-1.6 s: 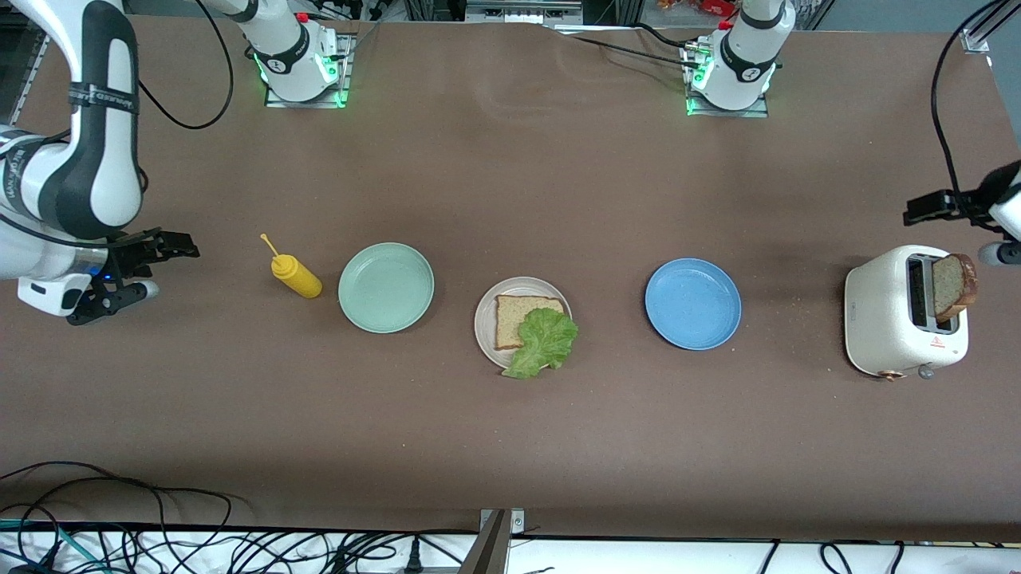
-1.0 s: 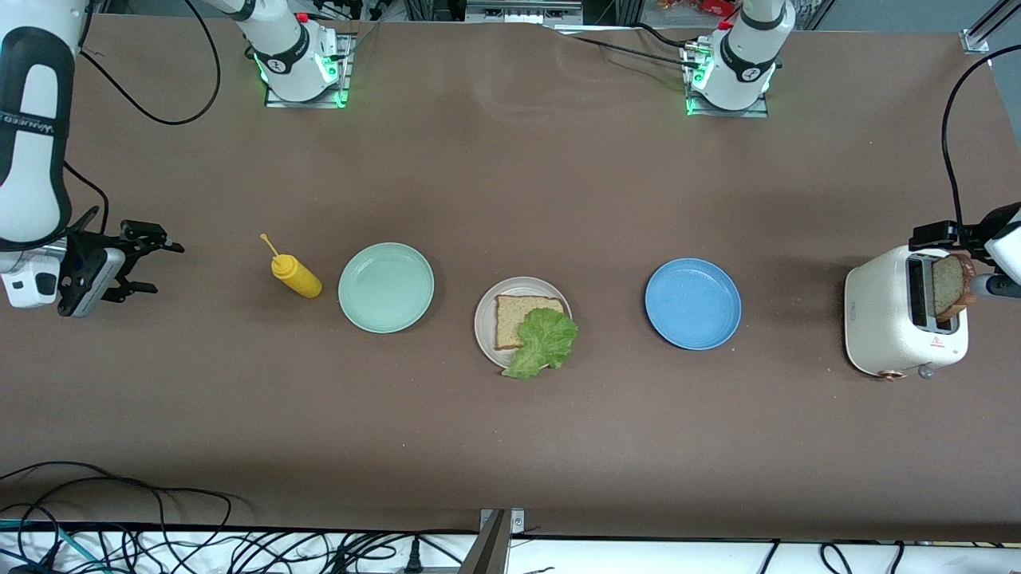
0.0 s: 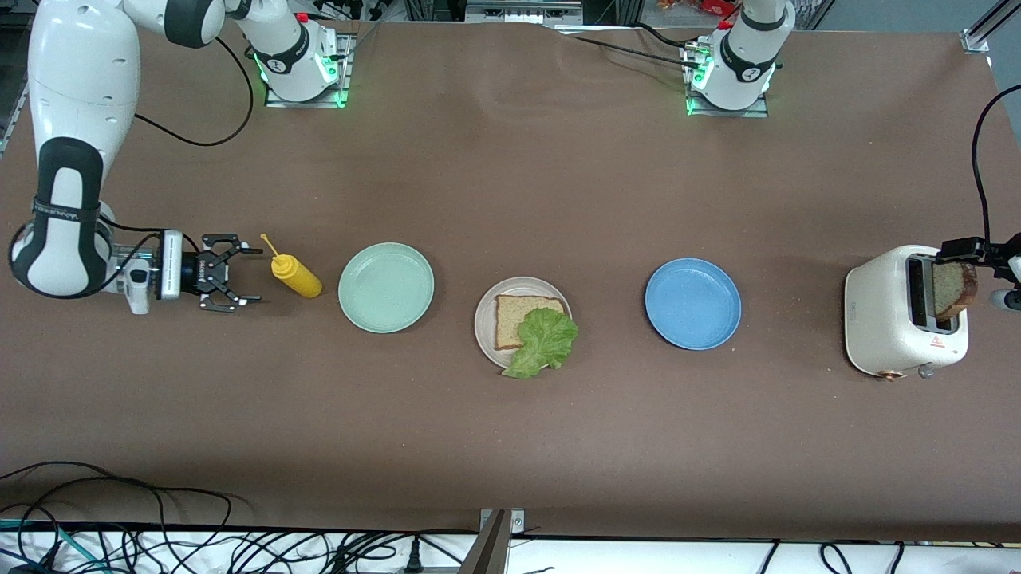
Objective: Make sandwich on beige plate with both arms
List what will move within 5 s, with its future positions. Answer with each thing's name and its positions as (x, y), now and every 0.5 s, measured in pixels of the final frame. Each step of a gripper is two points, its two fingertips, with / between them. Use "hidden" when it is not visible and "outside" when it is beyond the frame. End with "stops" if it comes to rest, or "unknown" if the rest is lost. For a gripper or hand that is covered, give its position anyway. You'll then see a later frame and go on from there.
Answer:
yellow mustard bottle: (294, 274) (294, 274) (294, 274) (291, 285) (301, 298) (347, 301) (365, 287) (373, 273) (403, 265) (406, 270) (380, 285)
robot's right gripper: (262, 296)/(263, 253) (287, 295)/(287, 255) (306, 289)/(305, 261) (306, 289)/(306, 277) (306, 305)/(306, 302) (348, 302)/(349, 300) (366, 294)/(366, 292) (384, 281)/(384, 279) (407, 276)/(407, 274) (413, 276)/(413, 274) (392, 291)/(393, 289)

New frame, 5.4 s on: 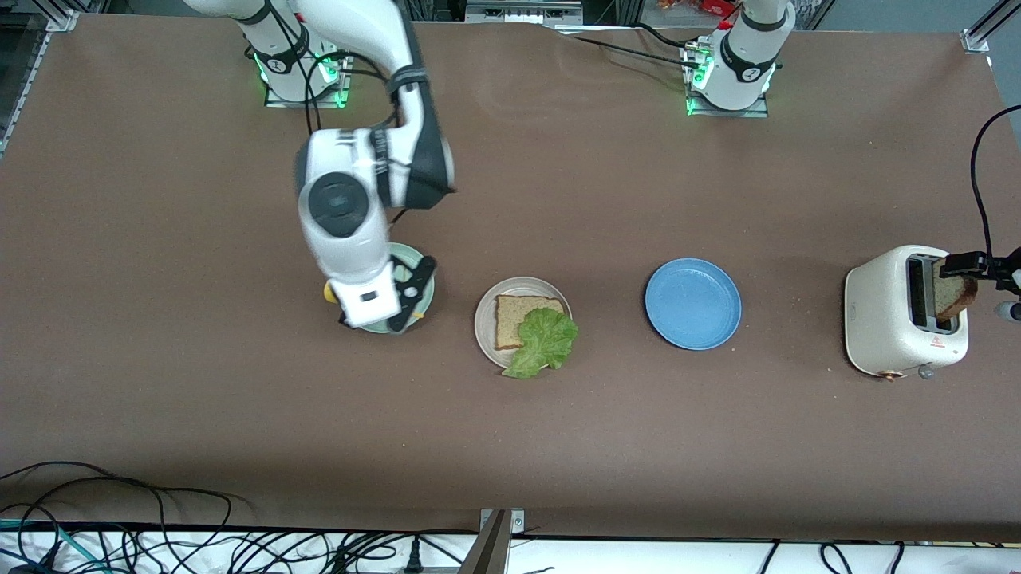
yellow mustard bottle: (359, 298) (333, 285) (307, 273) (289, 264) (295, 269) stops
bread slice with dark crust: (952, 289) (954, 290) (956, 291) (953, 292) (933, 292) (909, 292) (816, 291) (723, 287) (650, 281) (603, 285) (558, 295)
robot's left gripper: (944, 272)/(997, 283) (939, 277)/(974, 284) (951, 281)/(958, 283) (972, 288)/(977, 290) (974, 284)/(979, 286) (930, 280)/(934, 283) (834, 280)/(837, 283) (738, 281)/(741, 283) (668, 277)/(671, 278) (620, 278)/(623, 279) (558, 292)/(560, 293)
robot's right gripper: (371, 308)/(372, 306) (345, 308)/(346, 306) (323, 283)/(323, 281) (301, 270)/(301, 268) (312, 274)/(312, 272) (314, 279)/(314, 275) (297, 299)/(301, 270) (259, 309)/(262, 267) (216, 318)/(218, 272) (179, 313)/(183, 264) (157, 292)/(173, 242)

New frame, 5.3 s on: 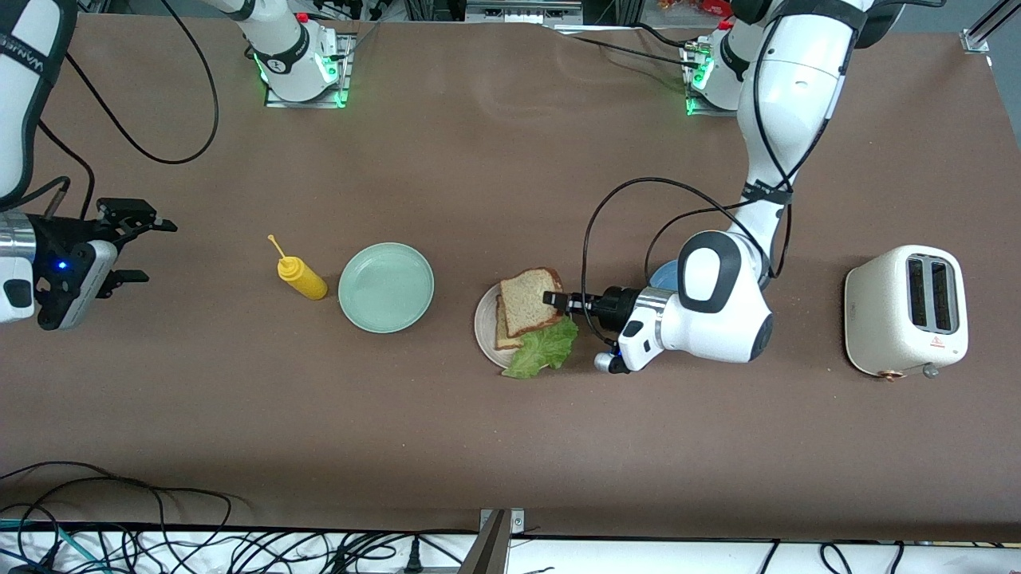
bread slice with dark crust: (530, 301) (512, 316) (513, 323) (518, 326) stops
robot's left gripper: (544, 295)/(546, 295) (523, 309)/(526, 309) (524, 315)/(527, 315) (533, 321)/(538, 321) (550, 335)/(573, 338) (584, 343)/(610, 348) (623, 339)/(658, 347) (697, 331)/(738, 340) (769, 317)/(820, 326) (803, 291)/(859, 296) (836, 242)/(896, 246)
robot's right gripper: (146, 273)/(173, 227) (112, 248)/(162, 212) (115, 224)/(176, 208) (94, 199)/(156, 189) (72, 189)/(136, 185) (86, 182)/(142, 192) (77, 192)/(137, 200) (68, 193)/(128, 202) stops

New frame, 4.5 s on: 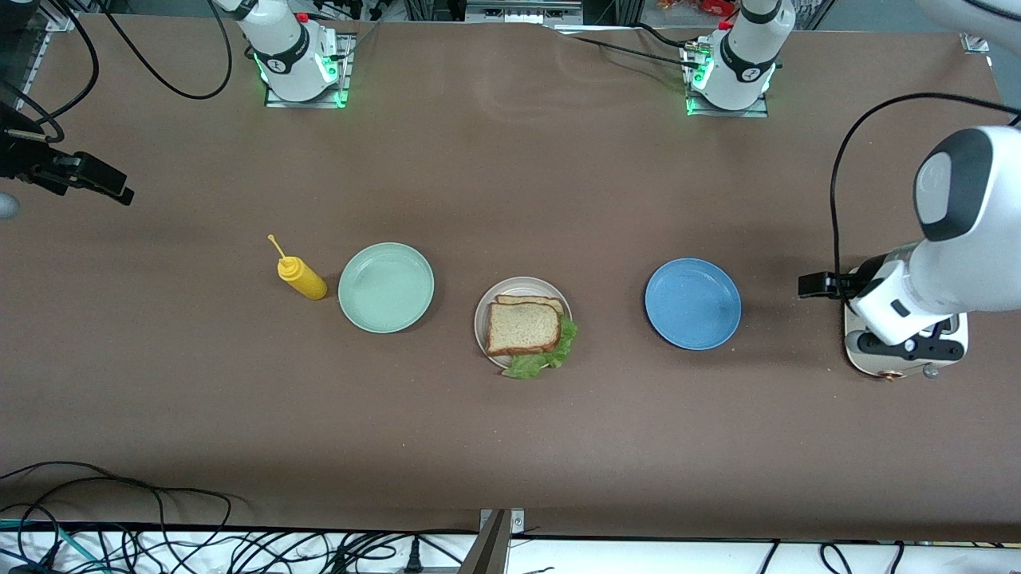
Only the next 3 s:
robot's left gripper: (804, 289)/(861, 294) (837, 239)/(898, 243) (868, 192)/(933, 193) (865, 174)/(930, 177) (862, 179)/(928, 183) (857, 191)/(922, 195) unknown

